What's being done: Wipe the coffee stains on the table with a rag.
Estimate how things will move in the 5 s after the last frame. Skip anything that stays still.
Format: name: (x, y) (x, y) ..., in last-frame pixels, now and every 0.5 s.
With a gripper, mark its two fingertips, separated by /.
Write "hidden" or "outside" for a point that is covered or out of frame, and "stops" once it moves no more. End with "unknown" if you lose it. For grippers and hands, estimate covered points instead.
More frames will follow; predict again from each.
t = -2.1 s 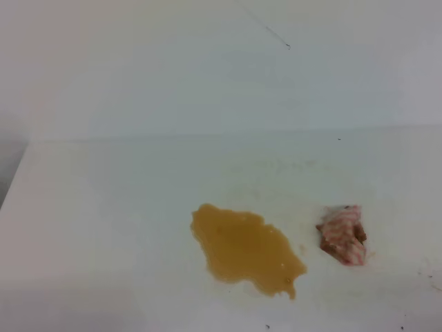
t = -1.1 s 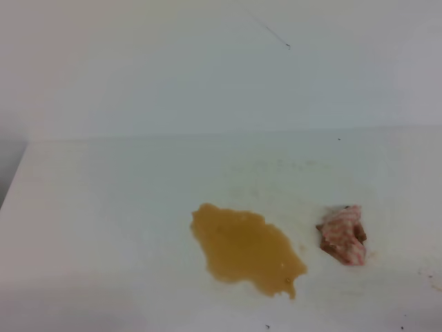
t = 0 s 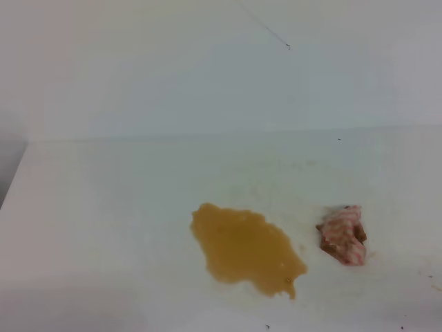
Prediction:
robot's right gripper: outside outside outside outside outside outside outside (402, 121)/(402, 121) (373, 166)/(378, 163) (337, 206)/(373, 190) (333, 236)/(359, 226)

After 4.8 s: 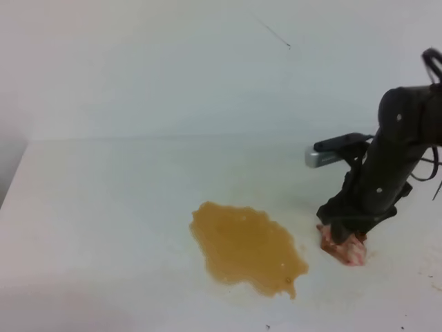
pink striped rag: (343, 235) (321, 239) (242, 232) (191, 288) (238, 267) (268, 252) (262, 222) (267, 267) (285, 267) (305, 243) (293, 224)
robot's right gripper: (331, 226)/(365, 212) (332, 239)/(338, 236) (242, 224)/(242, 224) (198, 275)/(198, 275) (256, 267)/(256, 267) (286, 243)/(286, 243) (266, 213)/(266, 213) (271, 265)/(271, 265) (306, 277)/(306, 277) (330, 243)/(330, 243) (306, 224)/(306, 224)

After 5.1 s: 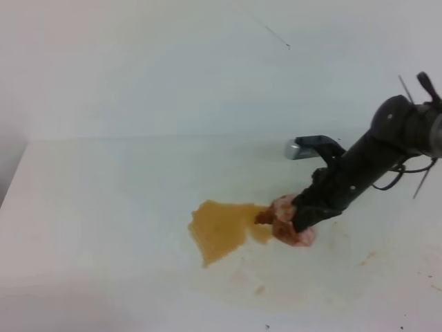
pink striped rag: (289, 220) (250, 228) (211, 237) (172, 245) (204, 236) (223, 220) (203, 187) (220, 198) (267, 196) (238, 213) (233, 224)
robot's right gripper: (298, 226)/(298, 226) (256, 243)/(256, 243) (222, 213)/(222, 213) (179, 236)/(179, 236) (228, 244)/(228, 244) (238, 221)/(238, 221) (206, 186)/(206, 186) (229, 199)/(229, 199) (275, 199)/(275, 199) (230, 220)/(230, 220) (223, 239)/(223, 239)

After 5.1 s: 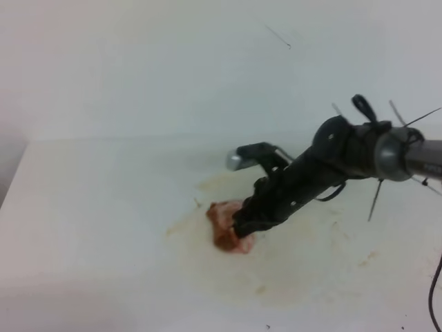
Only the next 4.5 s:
pink striped rag: (231, 226) (317, 199) (392, 203) (431, 238) (434, 245) stops
robot's right gripper: (238, 230)/(238, 230) (323, 195)/(323, 195) (401, 195)/(401, 195) outside outside outside outside outside outside outside

